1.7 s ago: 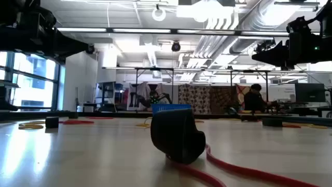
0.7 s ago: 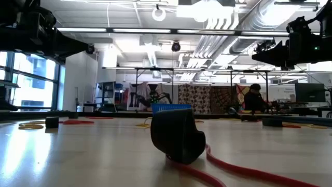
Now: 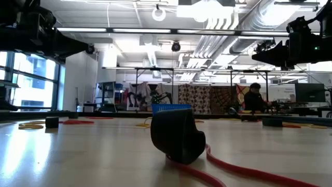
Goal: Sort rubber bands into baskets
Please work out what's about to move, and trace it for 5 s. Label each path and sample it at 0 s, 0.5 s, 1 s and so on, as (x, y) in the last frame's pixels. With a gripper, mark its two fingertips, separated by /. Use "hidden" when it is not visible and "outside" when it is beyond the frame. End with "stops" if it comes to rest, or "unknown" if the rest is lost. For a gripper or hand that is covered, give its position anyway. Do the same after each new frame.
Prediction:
robot's left gripper: (88, 47)/(88, 47) (89, 46)/(89, 46) (90, 39)/(90, 39) (101, 14)/(101, 14) (84, 46)/(84, 46) (57, 95)/(58, 90) (45, 118)/(45, 116) (52, 122)/(50, 120) (56, 126)/(56, 125) (59, 110)/(57, 108) (59, 117)/(57, 114)

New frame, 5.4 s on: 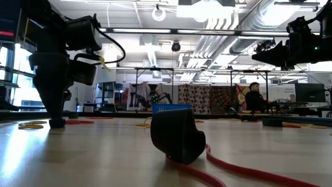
wide black rubber band: (57, 123) (96, 101) (134, 79) (167, 74) (167, 94) hidden hidden hidden hidden hidden hidden
robot's left gripper: (57, 124)/(56, 121) (71, 118)/(70, 118) (130, 72)/(130, 72) (160, 68)/(160, 68) (161, 86)/(161, 86) (157, 104)/(157, 104) (159, 101)/(161, 101) (162, 85)/(164, 85) (178, 64)/(178, 64) (192, 56)/(192, 56) (197, 53)/(197, 53)

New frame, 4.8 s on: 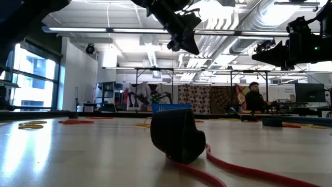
robot's left gripper: (196, 53)/(196, 53) (205, 57)/(205, 57) (207, 59)/(207, 59) (181, 56)/(181, 56) (151, 50)/(151, 50) (142, 50)/(142, 50) (140, 51)/(140, 51) (138, 55)/(138, 55) stops
robot's right gripper: (252, 59)/(252, 59) (252, 59)/(252, 59) (252, 59)/(252, 59) (252, 52)/(252, 52) (251, 41)/(251, 41) (236, 56)/(236, 56) (230, 82)/(235, 83) (233, 106)/(238, 106) (230, 116)/(235, 116) (234, 121)/(236, 121) (234, 113)/(234, 113)

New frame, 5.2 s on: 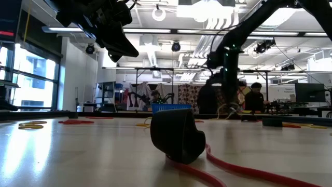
yellow rubber band: (225, 111) (212, 85) (223, 43) (258, 17) (275, 16) hidden hidden hidden hidden hidden hidden
robot's left gripper: (138, 55)/(138, 55) (138, 52)/(138, 52) (140, 44)/(140, 44) (140, 44)/(140, 44) (139, 45)/(139, 45) (139, 45)/(139, 45) (143, 47)/(143, 47) stops
robot's right gripper: (228, 103)/(228, 103) (212, 70)/(212, 70) (228, 28)/(228, 28) outside outside outside outside outside outside outside outside

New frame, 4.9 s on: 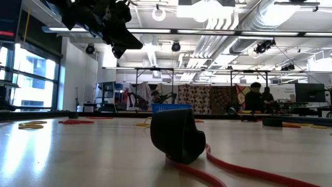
robot's left gripper: (142, 47)/(142, 47) (141, 48)/(141, 48) (141, 49)/(141, 49) (141, 49)/(141, 49) (141, 48)/(141, 48) (139, 44)/(139, 44) (139, 40)/(139, 40) (141, 48)/(141, 48) (142, 54)/(142, 54) stops
robot's right gripper: outside outside outside outside outside outside (238, 57)/(238, 57) (201, 75)/(201, 75) (199, 101)/(199, 102) (195, 123)/(196, 122) (195, 125)/(195, 125)

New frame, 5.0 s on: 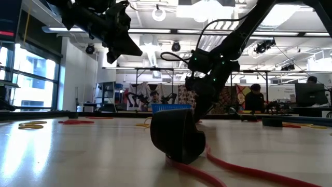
red rubber band: (191, 122) (183, 107) (170, 94) (164, 86) (157, 83) (157, 81) (146, 69) (142, 67) (136, 61) (112, 43) (87, 42)
robot's left gripper: (142, 54)/(142, 54) (142, 54)/(142, 54) (145, 59)/(146, 55) (155, 63)/(157, 57) (165, 61)/(166, 57) (161, 55)/(161, 54) (149, 45)/(149, 45) (148, 46)/(149, 46) (142, 37)/(142, 37) (118, 20)/(118, 19) (74, 7)/(74, 7)
robot's right gripper: (195, 125)/(195, 125) (182, 95)/(182, 95) (168, 72)/(168, 72) (163, 64)/(163, 64) (160, 59)/(160, 59) (159, 58)/(159, 58) (145, 42)/(145, 42) (147, 45)/(147, 45) (144, 40)/(144, 40) (135, 20)/(135, 20) (136, 23)/(136, 23)

